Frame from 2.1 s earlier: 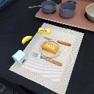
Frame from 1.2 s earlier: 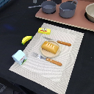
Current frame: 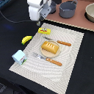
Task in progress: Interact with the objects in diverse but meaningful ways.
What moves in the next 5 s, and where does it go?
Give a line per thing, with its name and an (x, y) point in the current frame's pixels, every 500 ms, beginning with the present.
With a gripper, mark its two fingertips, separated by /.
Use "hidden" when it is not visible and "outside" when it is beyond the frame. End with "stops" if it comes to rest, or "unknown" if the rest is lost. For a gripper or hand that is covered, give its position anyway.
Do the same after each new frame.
yellow butter box: (44, 31) (44, 31) (44, 31) (44, 31) (44, 31) (45, 31) (45, 31) (47, 28) (48, 26) (49, 30) (49, 39)
gripper: (40, 22)/(45, 16) (41, 27)/(46, 20) (40, 30)/(45, 24) (40, 33)/(45, 26) (40, 33)/(45, 27) (42, 32)/(45, 28) (43, 31)/(45, 28) (46, 22)/(48, 19) (46, 21)/(48, 18) (45, 29)/(48, 26) (45, 39)/(48, 35)

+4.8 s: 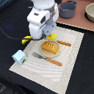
yellow butter box: (49, 36) (49, 44) (42, 55) (37, 63) (37, 65) (38, 66) stops
gripper: (45, 35)/(48, 32) (45, 44)/(48, 41) (38, 55)/(42, 51) (32, 62)/(37, 58) (34, 65)/(38, 61) (31, 69)/(42, 61) (32, 66)/(45, 56) (41, 55)/(53, 44) (50, 47)/(59, 37) (50, 46)/(59, 36) (49, 47)/(57, 38)

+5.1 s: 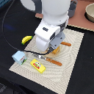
toy bread loaf: (50, 47) (50, 47) (50, 47) (50, 47) (50, 47) (50, 47) (50, 47) (50, 47) (51, 47) (54, 43) (57, 39)
gripper: (49, 47)/(57, 38) (49, 46)/(57, 37) (48, 48)/(56, 39) (48, 50)/(55, 41) (47, 51)/(54, 42) (47, 51)/(54, 42) (48, 51)/(54, 42) (49, 49)/(54, 43) (50, 49)/(54, 44) (54, 46)/(58, 40) (57, 43)/(59, 36)

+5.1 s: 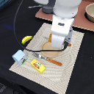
toy bread loaf: (57, 39) (58, 33) (53, 29) (48, 28) (47, 28) (48, 26) (47, 27) (47, 29) (47, 31) stops
gripper: (58, 41)/(60, 35) (60, 35)/(61, 28) (54, 31)/(55, 25) (49, 30)/(50, 24) (48, 29)/(48, 24) (49, 26)/(49, 21) (48, 29)/(48, 24) (48, 30)/(49, 25) (49, 30)/(51, 22) (47, 28)/(49, 20) (38, 32)/(42, 24)

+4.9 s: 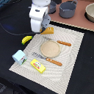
toy banana: (27, 40) (27, 40) (27, 40) (27, 40) (27, 40) (27, 40) (26, 39) (26, 39) (26, 37) (31, 31) (39, 25)
gripper: (40, 31)/(43, 23) (34, 33)/(37, 24) (34, 33)/(33, 24) (33, 35)/(29, 27) (31, 38)/(27, 29) (30, 40)/(26, 31) (29, 40)/(25, 33) (27, 38)/(26, 36) (27, 37)/(26, 36) (31, 30)/(30, 28) (40, 24)/(39, 23)

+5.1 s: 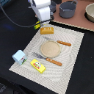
toy banana: (41, 24) (46, 21) (52, 20) (57, 21) (59, 25) (59, 29) (60, 32) (61, 33) (62, 33) stops
gripper: (41, 23)/(40, 21) (47, 19)/(47, 18) (52, 18)/(52, 17) (58, 20)/(58, 18) (62, 24)/(62, 22) (63, 28)/(64, 26) (60, 32)/(62, 30) (63, 33)/(65, 31) (63, 33)/(69, 29) (64, 27)/(74, 21) (60, 25)/(69, 19)

